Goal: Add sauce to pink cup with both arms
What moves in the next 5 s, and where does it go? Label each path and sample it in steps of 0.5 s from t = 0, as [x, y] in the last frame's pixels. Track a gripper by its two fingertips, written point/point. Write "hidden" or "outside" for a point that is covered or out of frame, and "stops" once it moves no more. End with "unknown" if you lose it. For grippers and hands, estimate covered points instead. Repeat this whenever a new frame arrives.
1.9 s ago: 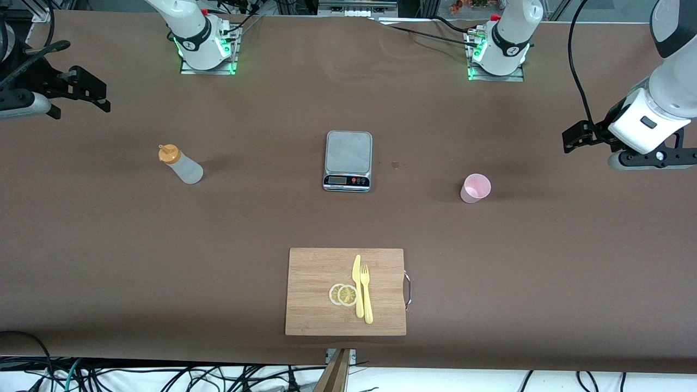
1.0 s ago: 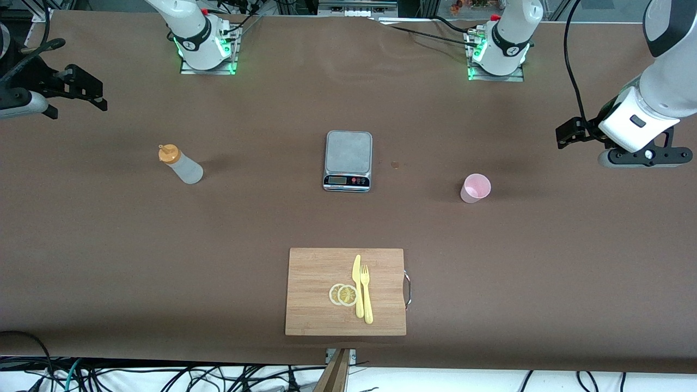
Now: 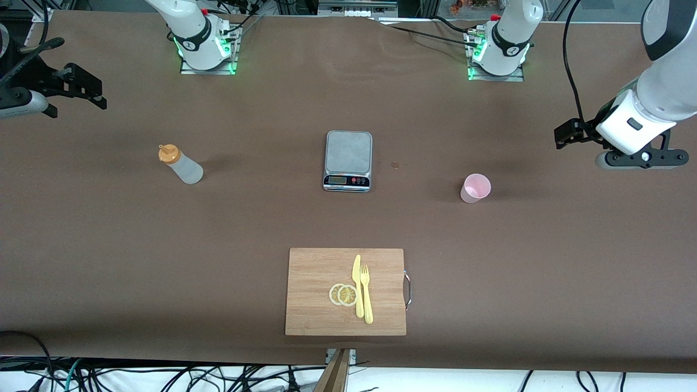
pink cup: [476, 188] [476, 188] [476, 188] [476, 188] [475, 188] [475, 188] [469, 184] [461, 177] [416, 167] [373, 154] [347, 147]
robot's left gripper: [558, 145]/[601, 144] [533, 156]/[571, 157] [517, 169]/[552, 173] [494, 181]/[524, 185] [474, 186]/[502, 191] [480, 188]/[492, 190] [485, 189]/[486, 190] [477, 180]/[478, 181] [429, 164]/[430, 164] [381, 151]/[382, 151] [358, 145]/[359, 145]

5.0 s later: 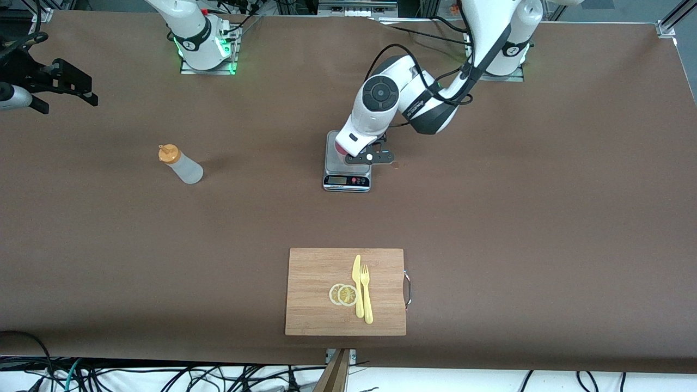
robot's left gripper: [358, 145]/[359, 145] [356, 148]/[357, 148] [349, 149]/[364, 148] [343, 140]/[373, 140] [362, 124]/[397, 121] [436, 137]/[476, 134] [507, 143]/[549, 141] [566, 152]/[608, 156] [580, 144]/[623, 145] [589, 141]/[633, 142] [584, 139]/[628, 140]
robot's right gripper: [49, 109]/[94, 102] [49, 109]/[94, 102] [49, 109]/[95, 102] [49, 109]/[95, 102] [52, 109]/[97, 102] [48, 111]/[94, 103] [56, 116]/[100, 103] [66, 124]/[106, 103] [65, 134]/[95, 104] [70, 147]/[85, 111] [85, 153]/[87, 119]

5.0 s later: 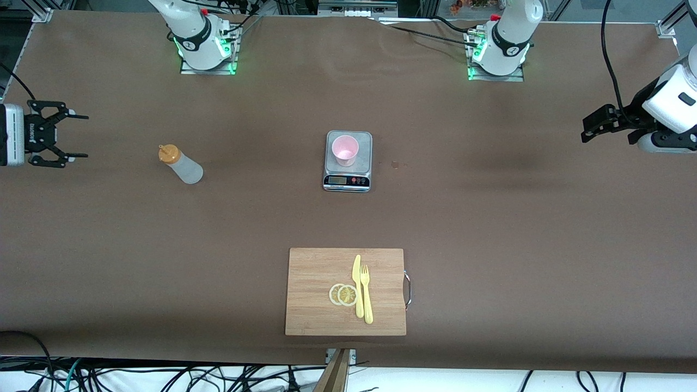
robot's right gripper: [85, 153]/[87, 119] [109, 160]/[104, 127] [127, 168]/[123, 139] [140, 172]/[137, 145] [147, 173]/[144, 146] [158, 172]/[155, 145] [167, 174]/[163, 147] [171, 175]/[166, 148] [176, 175]/[171, 148] [180, 174]/[175, 147] [182, 173]/[177, 149]

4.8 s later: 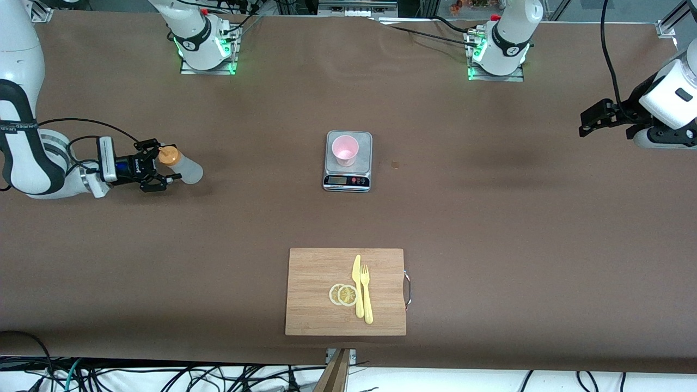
sauce bottle with orange cap: [182, 164] [181, 165] [181, 165] [181, 166] [180, 166] [180, 167] [188, 169] [213, 167] [240, 163] [267, 154] [288, 144]
robot's left gripper: [582, 133]/[625, 134] [582, 131]/[625, 133] [581, 126]/[624, 127] [574, 131]/[617, 133] [557, 134]/[599, 138] stops
robot's right gripper: [181, 174]/[176, 148] [184, 170]/[180, 150] [187, 166]/[183, 148] [188, 163]/[185, 150] [186, 165]/[184, 152] [188, 167]/[185, 154] [201, 171]/[198, 156] [226, 176]/[224, 161] [255, 169]/[255, 154] [283, 161]/[285, 145] [303, 152]/[306, 137]

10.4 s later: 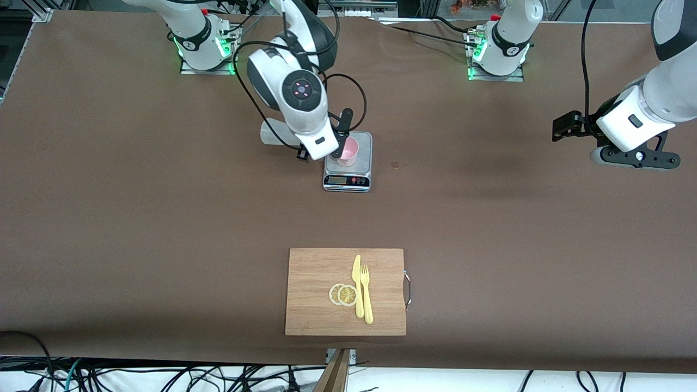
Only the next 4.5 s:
sauce bottle with orange cap: [301, 137] [271, 143] [233, 154] [203, 159] [180, 164] [182, 167] [190, 166] stops
robot's left gripper: [555, 137]/[597, 142] [555, 137]/[597, 142] [545, 133]/[587, 140] [550, 130]/[592, 137] [559, 124]/[603, 130] [570, 128]/[616, 133] stops
robot's right gripper: [308, 151]/[312, 137] [284, 153]/[287, 138] [248, 162]/[248, 146] [213, 166]/[210, 149] [195, 165]/[190, 151] [193, 164]/[188, 151] [201, 161]/[196, 149] [200, 163]/[193, 148] [191, 173]/[181, 146] [162, 169]/[152, 141]

